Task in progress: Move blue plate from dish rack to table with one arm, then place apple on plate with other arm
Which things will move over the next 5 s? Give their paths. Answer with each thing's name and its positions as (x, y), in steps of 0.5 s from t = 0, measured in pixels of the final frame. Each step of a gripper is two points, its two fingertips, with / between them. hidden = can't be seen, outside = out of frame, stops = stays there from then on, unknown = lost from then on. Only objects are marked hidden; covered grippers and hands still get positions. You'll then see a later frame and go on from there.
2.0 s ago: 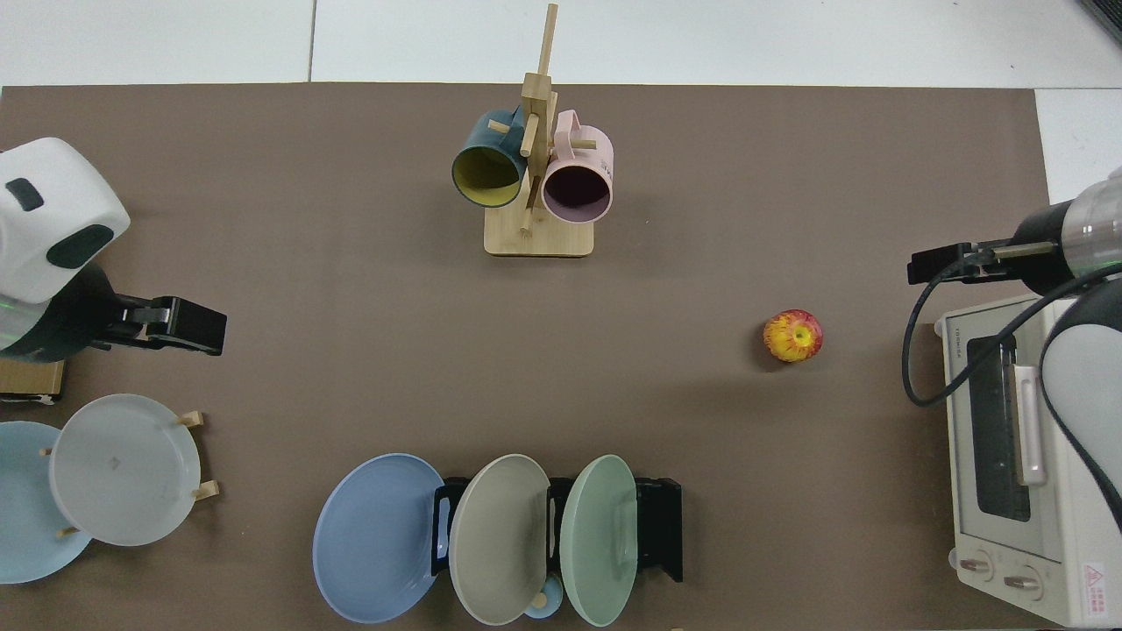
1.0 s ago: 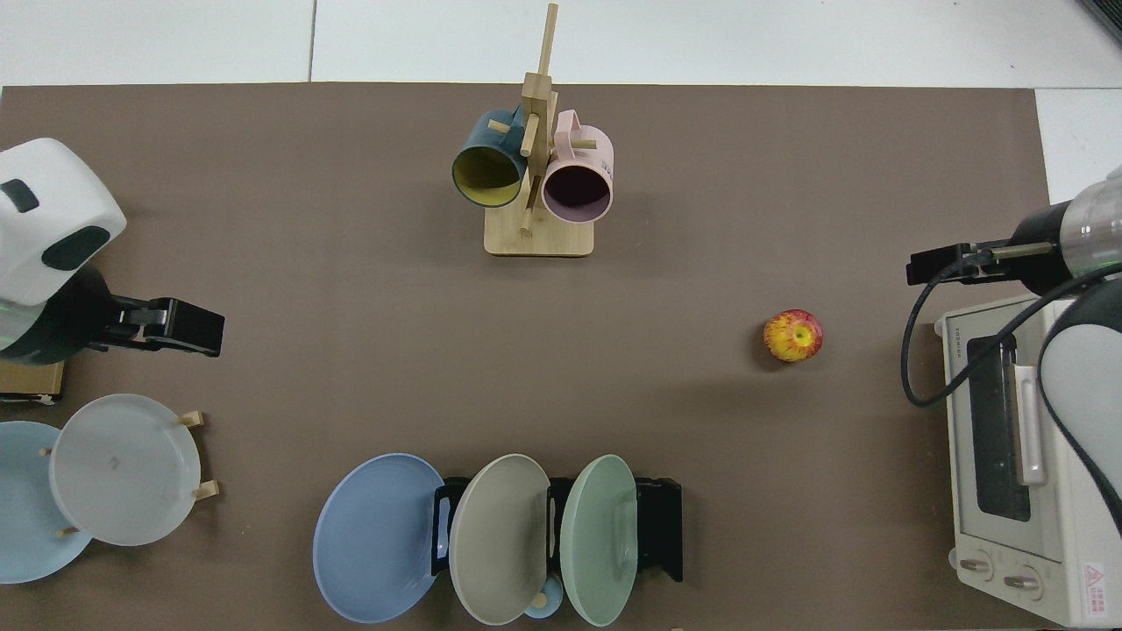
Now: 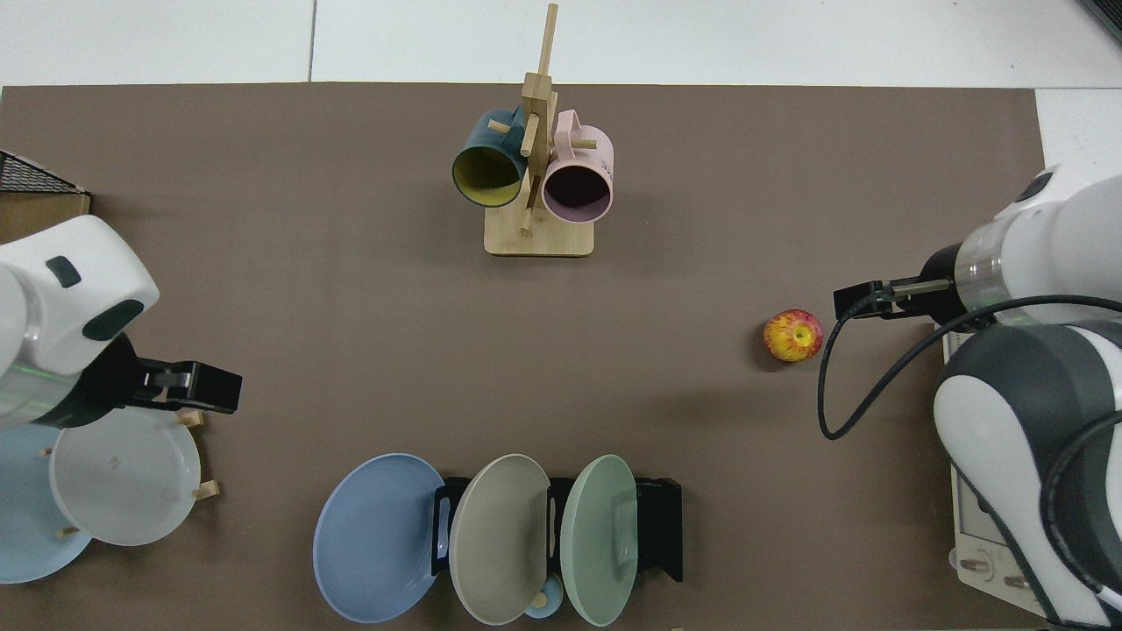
blue plate: (380, 536) (380, 536) (380, 536) (380, 536) (366, 518) (329, 467) (331, 415) (388, 360) (457, 336) (502, 336) (516, 334)
red-yellow apple: (792, 335) (792, 335) (792, 335) (792, 335) (792, 335) (792, 335) (792, 335) (792, 335) (798, 326) (826, 316) (837, 309)
robot's left gripper: (225, 399)/(121, 396) (314, 468)/(230, 464) (368, 524)/(294, 518) (392, 543)/(319, 537) (369, 534)/(357, 533) (314, 485)/(301, 485) (262, 402)/(250, 402) (349, 357)/(341, 358) (435, 340)/(427, 341) (464, 334)/(446, 336) (467, 333)/(441, 336)
robot's right gripper: (925, 306)/(844, 311) (895, 319)/(819, 324) (864, 331)/(795, 334) (839, 325)/(775, 323) (829, 331)/(767, 330) (819, 337)/(759, 334) (817, 339)/(757, 336) (810, 340)/(760, 338) (815, 330)/(765, 328) (840, 316)/(785, 313) (866, 306)/(805, 304)

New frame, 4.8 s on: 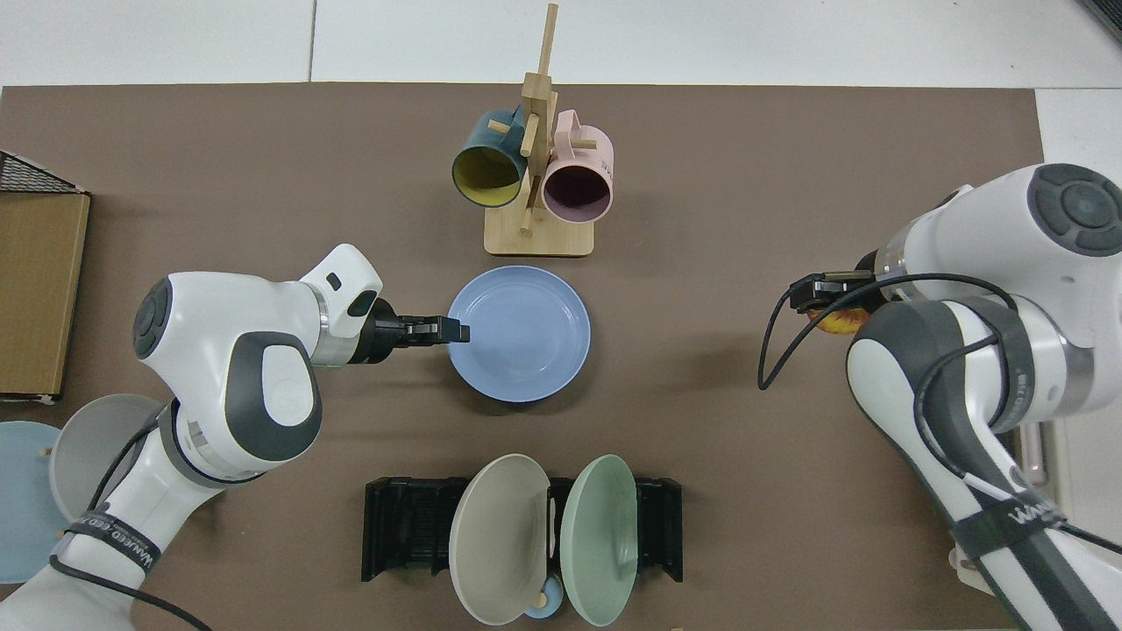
red-yellow apple: (843, 308) (829, 310) (771, 321) (685, 342) (596, 360) (531, 355) (519, 352) hidden hidden (519, 351) (519, 351)
robot's left gripper: (466, 333)/(442, 335) (446, 333)/(413, 334) (302, 362)/(224, 349) (250, 336)/(151, 320) (244, 329)/(145, 315) (231, 327)/(132, 314) stops
robot's right gripper: (861, 309)/(801, 307) (852, 309)/(791, 307) (800, 319)/(739, 316) (699, 352)/(638, 345) (631, 366)/(573, 354) (562, 362)/(508, 345) (544, 358)/(493, 343) (545, 358)/(495, 343) (549, 362)/(490, 345) (565, 332)/(500, 311) (687, 270)/(618, 258)

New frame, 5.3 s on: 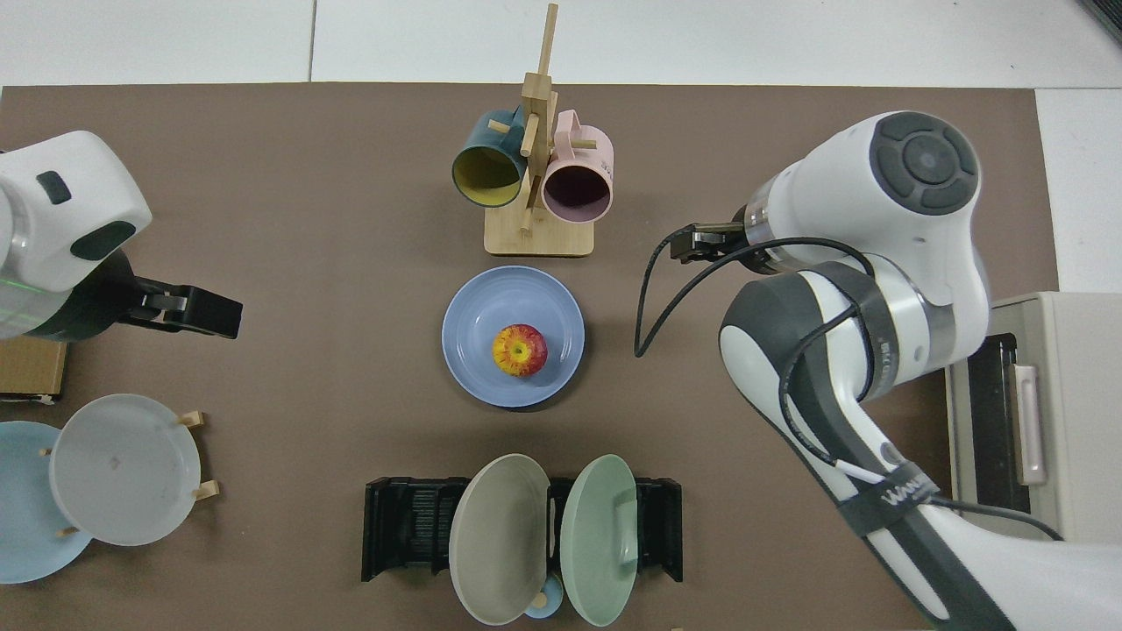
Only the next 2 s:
robot's right gripper: (756, 260)/(685, 256) (877, 247)/(802, 257) (972, 265)/(888, 273) (1014, 259)/(923, 270) (995, 268)/(906, 273)

